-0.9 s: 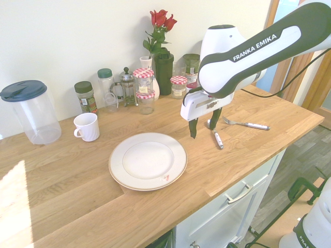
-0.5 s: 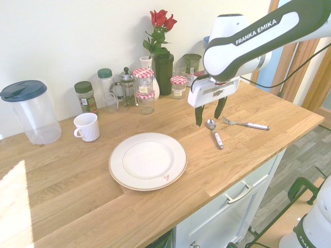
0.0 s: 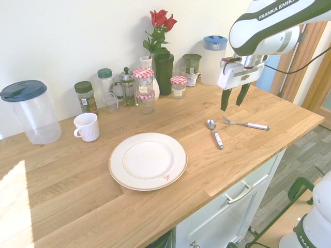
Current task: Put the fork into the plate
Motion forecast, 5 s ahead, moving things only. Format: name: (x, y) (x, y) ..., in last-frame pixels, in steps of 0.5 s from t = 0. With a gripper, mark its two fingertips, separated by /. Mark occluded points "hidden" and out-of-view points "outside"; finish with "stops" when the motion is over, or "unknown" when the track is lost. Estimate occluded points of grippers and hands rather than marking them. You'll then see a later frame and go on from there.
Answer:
metal fork with white handle: (247, 124) (247, 124) (247, 124) (247, 124) (247, 124) (247, 124) (243, 121) (227, 106) (199, 102) (170, 122) (149, 155)
robot gripper: (223, 111)/(238, 105) (245, 115)/(255, 109) (255, 125)/(261, 115) (260, 131)/(263, 120) (261, 133)/(263, 125) (262, 133)/(263, 129) (258, 130)/(260, 127) (241, 113)/(243, 110) (214, 109)/(215, 105) (186, 128)/(188, 125) (169, 162)/(170, 158)

